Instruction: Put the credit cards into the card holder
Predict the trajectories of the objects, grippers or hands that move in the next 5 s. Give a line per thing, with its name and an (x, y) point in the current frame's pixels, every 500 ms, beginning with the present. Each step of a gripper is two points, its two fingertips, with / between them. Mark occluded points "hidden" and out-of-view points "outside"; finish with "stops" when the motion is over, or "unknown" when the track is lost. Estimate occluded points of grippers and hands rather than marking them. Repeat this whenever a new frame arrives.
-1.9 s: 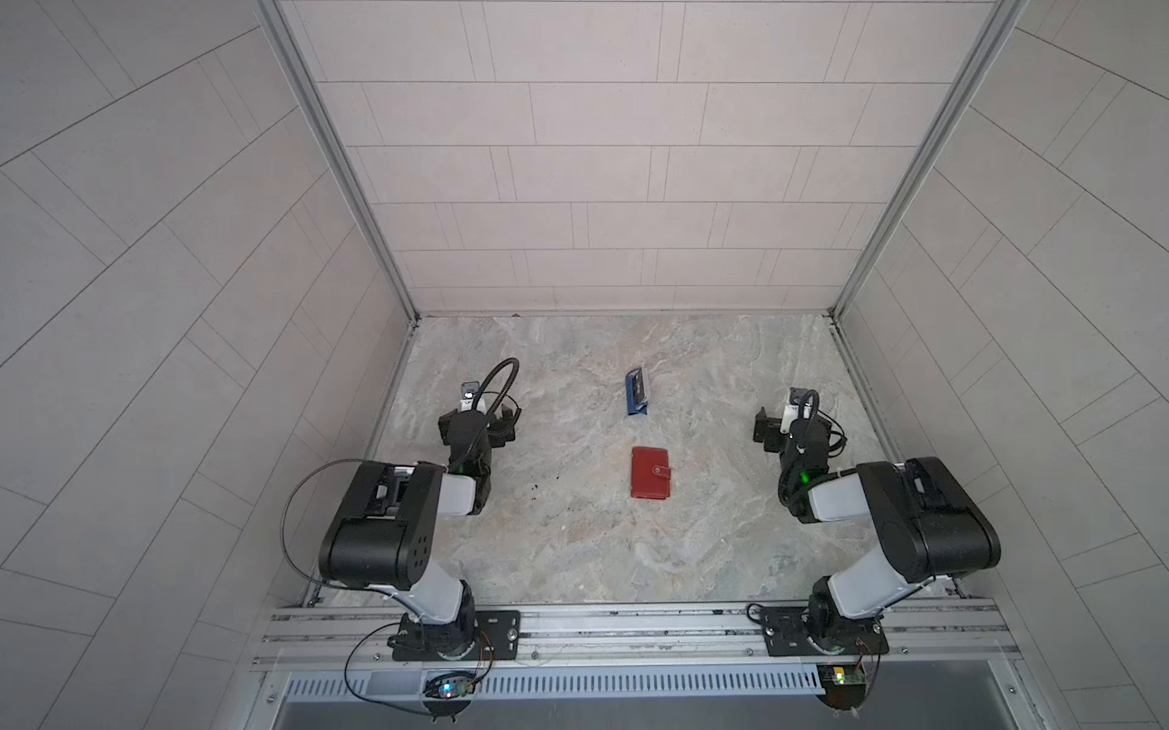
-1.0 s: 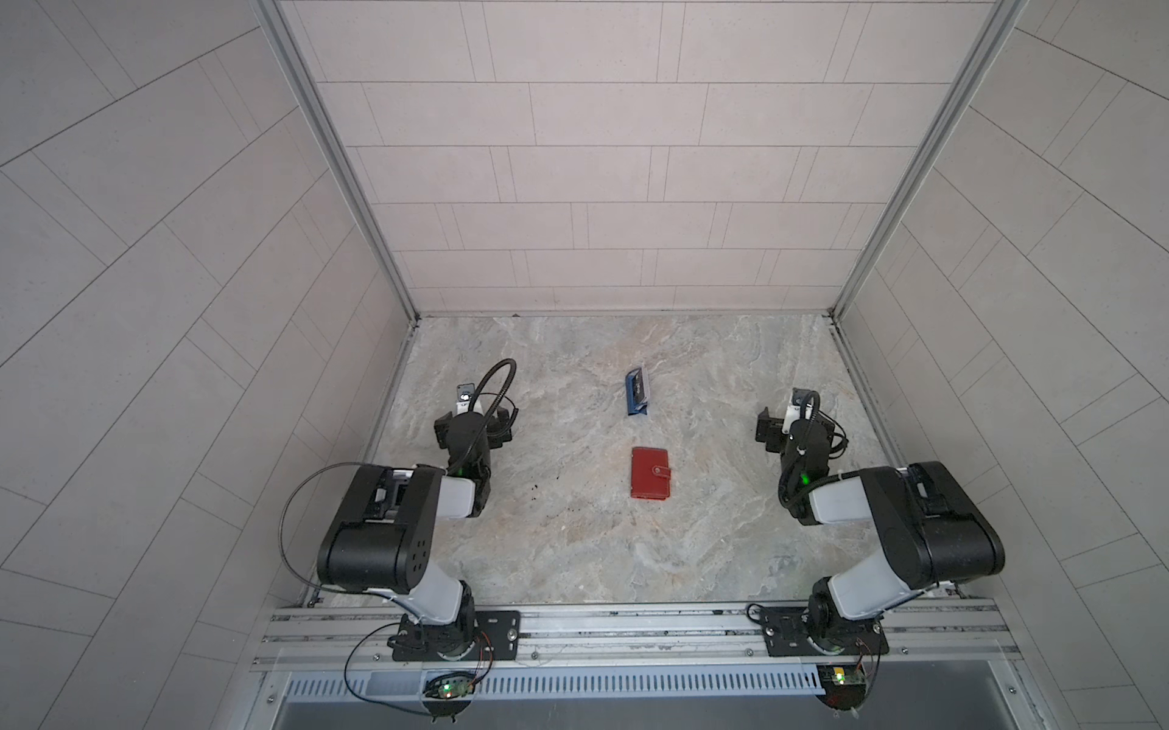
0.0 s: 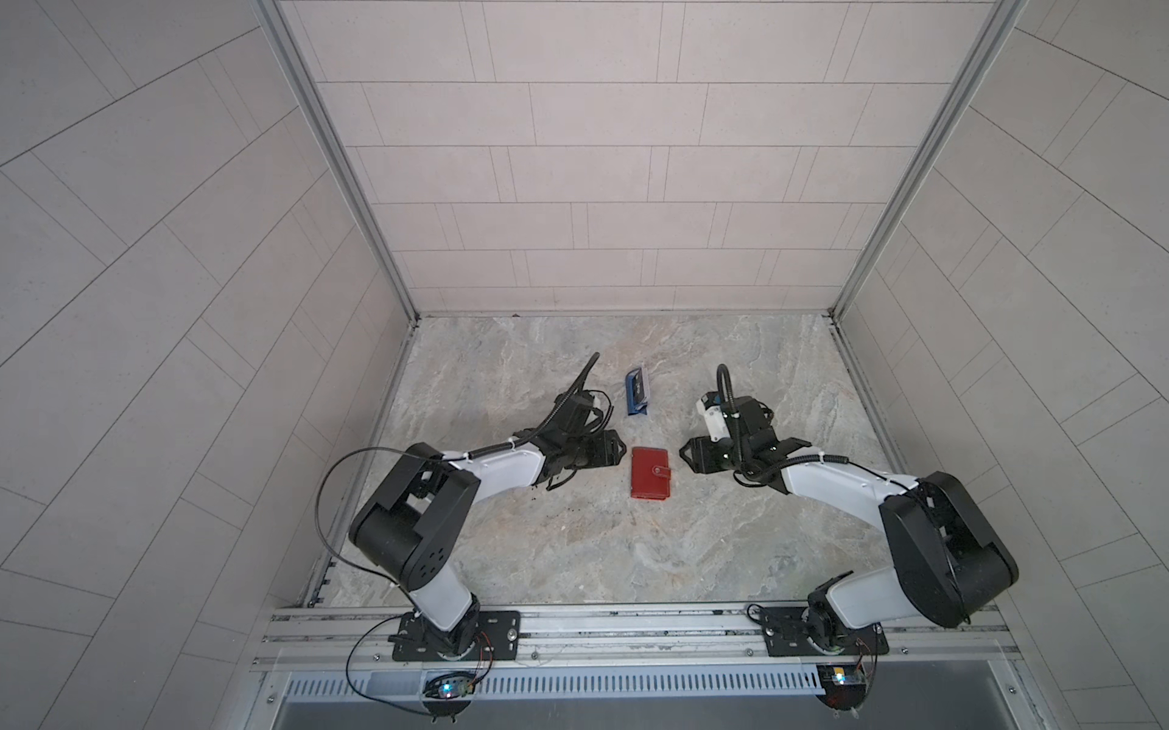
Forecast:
left gripper: (621, 454)/(617, 436) (634, 462)/(629, 448) (641, 469)/(636, 458) (642, 474)/(638, 466) (643, 476)/(639, 469) (643, 476)/(639, 469) (644, 473)/(641, 466) (637, 474)/(634, 467) (633, 472)/(630, 463) (640, 468)/(636, 458) (650, 464)/(647, 456)
right gripper: (681, 454)/(689, 442) (668, 467)/(674, 455) (659, 474)/(664, 464) (655, 476)/(660, 467) (652, 478)/(655, 469) (652, 481)/(652, 472) (655, 480)/(654, 471) (669, 479)/(666, 469) (678, 475)/(674, 466) (673, 464)/(671, 456) (665, 454)/(663, 449)

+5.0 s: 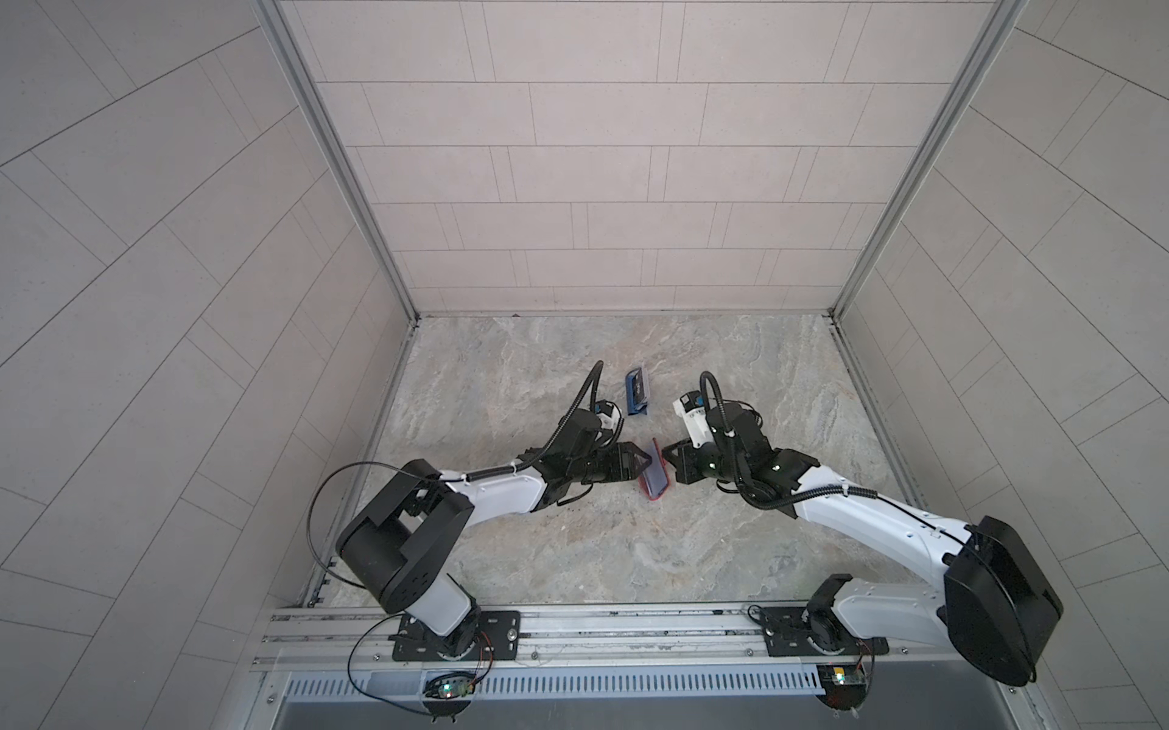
left gripper: (650, 464)/(647, 456) (628, 479)/(626, 472) (610, 487)/(610, 480) (605, 478)/(606, 469) (634, 469)/(634, 460) (643, 474)/(642, 467) stops
right gripper: (665, 454)/(663, 449) (672, 463)/(671, 456) (676, 478)/(676, 471) (678, 480)/(678, 473) (678, 480)/(678, 473) (675, 481)/(675, 474) (674, 482)/(674, 474) (674, 481)/(675, 474) (677, 475)/(679, 466) (669, 479)/(671, 471) (657, 482)/(659, 474)

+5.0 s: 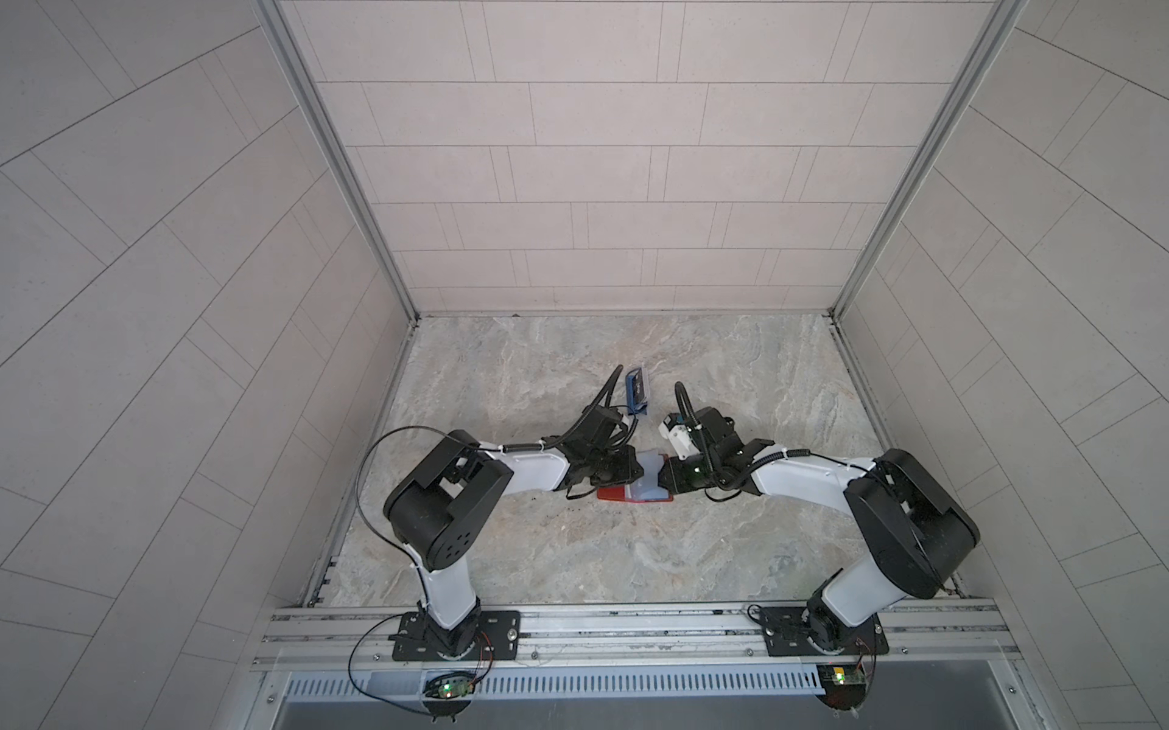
left gripper: (643, 474)/(641, 469) (636, 466)/(634, 456) (621, 469)/(623, 458) (617, 483)/(617, 475) (617, 486)/(617, 479) (625, 474)/(625, 465) (623, 421)/(619, 409) (625, 394)/(619, 381) (631, 396)/(628, 385) stops
right gripper: (658, 482)/(659, 474) (645, 482)/(647, 475) (632, 484)/(634, 476) (629, 484)/(631, 476) (639, 480)/(641, 473) (650, 474)/(652, 467) (659, 421)/(662, 411) (653, 395)/(658, 386) (650, 394)/(654, 385) (643, 387)/(647, 380) (634, 390)/(640, 386)

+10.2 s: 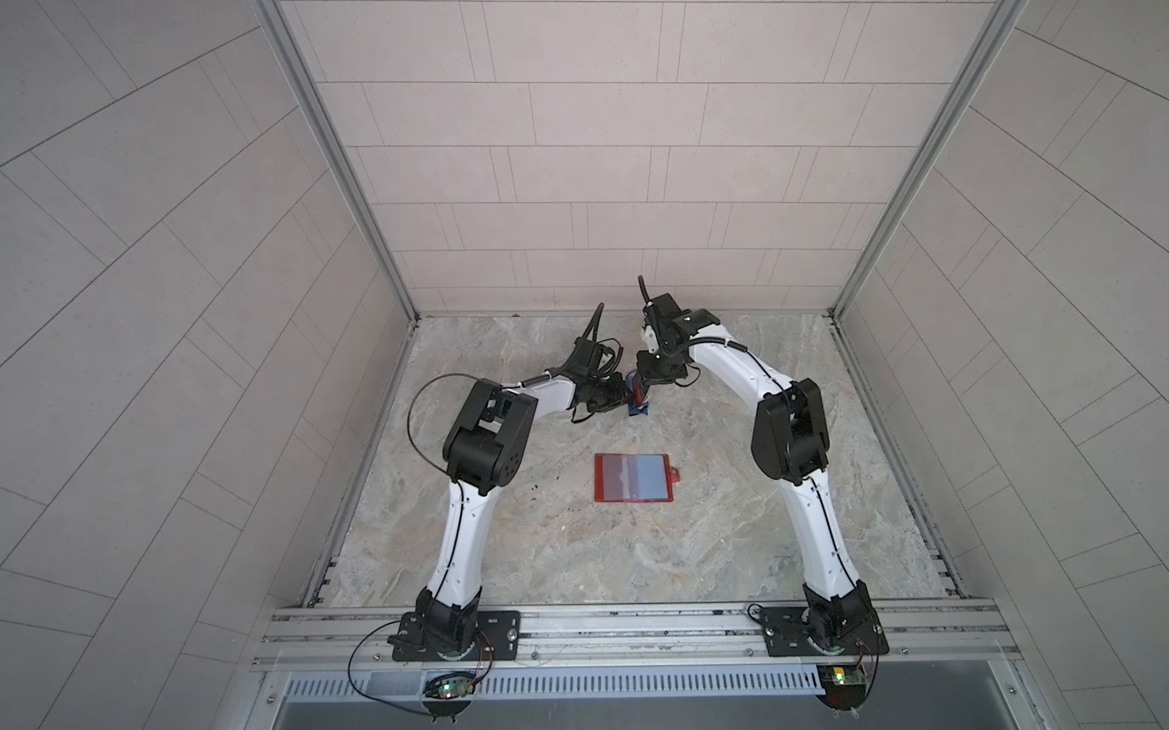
black credit card: (641, 380) (639, 380) (652, 371) (664, 363) (675, 400) (679, 448) (670, 459) (659, 464) stops
left gripper: (632, 396)/(628, 385) (632, 396)/(628, 385) (632, 392)/(627, 381) (632, 388)/(627, 377) (615, 412)/(610, 402) (606, 472)/(603, 464) (607, 480)/(605, 473) (611, 490)/(610, 483) stops
right gripper: (639, 376)/(643, 374) (643, 372)/(647, 370) (659, 368)/(661, 365) (675, 364)/(675, 359) (689, 400)/(689, 395) (694, 450)/(694, 445) (682, 462)/(682, 457) (672, 466)/(672, 460) stops

